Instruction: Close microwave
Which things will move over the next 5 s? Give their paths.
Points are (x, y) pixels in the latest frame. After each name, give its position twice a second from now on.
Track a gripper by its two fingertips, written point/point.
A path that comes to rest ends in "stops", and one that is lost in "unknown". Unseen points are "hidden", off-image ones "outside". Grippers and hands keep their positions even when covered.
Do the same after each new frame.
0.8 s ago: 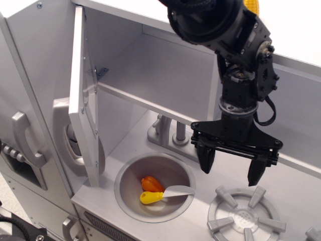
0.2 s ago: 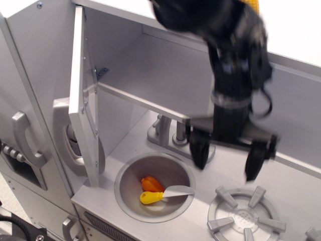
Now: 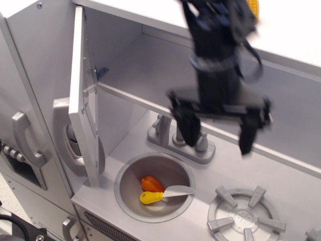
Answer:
white microwave door: (85, 95) (85, 95) (85, 95) (85, 95) (93, 93) (114, 87) (135, 80) (135, 80) (135, 80) (136, 79) (140, 75)
black robot gripper: (192, 146)/(245, 154) (128, 108)/(182, 108) (78, 84)/(128, 83) (69, 87)/(118, 88) (79, 87)/(128, 88) (115, 84)/(167, 82) (152, 81)/(207, 76) (121, 100)/(171, 101) (90, 120)/(136, 126) (87, 122)/(130, 130) (101, 114)/(144, 120)

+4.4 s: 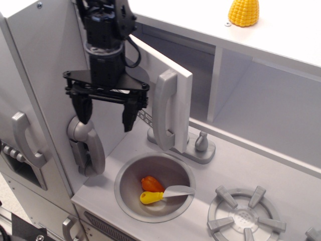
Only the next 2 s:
white microwave door: (135, 80) (139, 76) (143, 72) (147, 68) (148, 67)
black robot gripper: (85, 124)/(127, 132) (98, 116)/(141, 122) (112, 108)/(155, 112) (125, 100)/(168, 102) (125, 105)/(169, 109)

